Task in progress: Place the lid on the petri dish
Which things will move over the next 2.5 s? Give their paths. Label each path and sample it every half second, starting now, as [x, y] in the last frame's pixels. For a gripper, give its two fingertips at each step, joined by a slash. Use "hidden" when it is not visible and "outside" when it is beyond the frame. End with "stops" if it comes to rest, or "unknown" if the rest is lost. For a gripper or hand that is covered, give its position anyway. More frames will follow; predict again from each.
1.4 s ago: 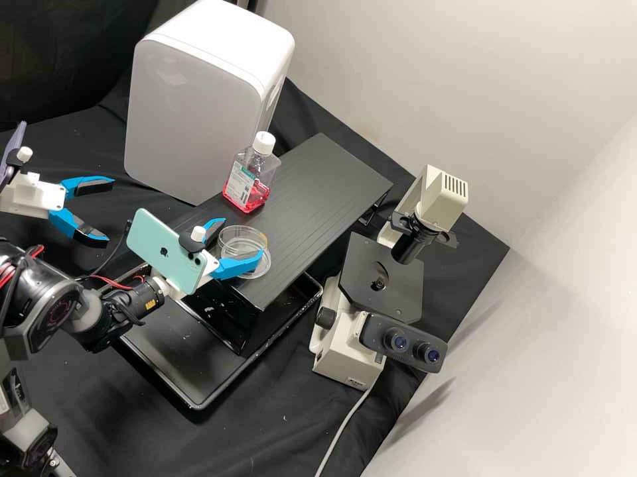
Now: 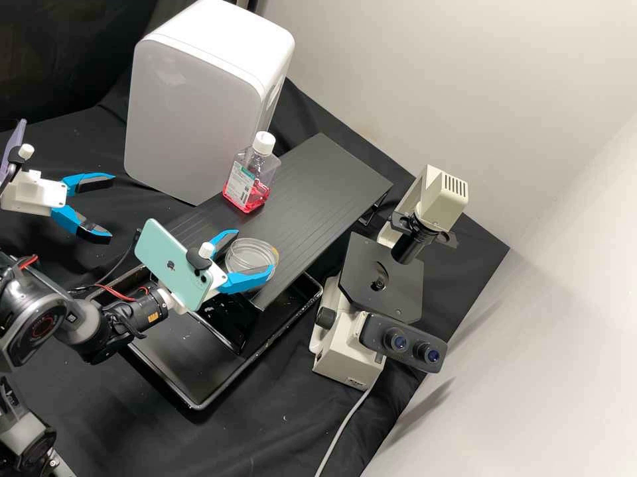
robot's right gripper: [270, 274]/[232, 235] [266, 274]/[227, 234] [264, 283]/[226, 241] [264, 292]/[212, 235] [263, 292]/[211, 234] [261, 292]/[222, 248]

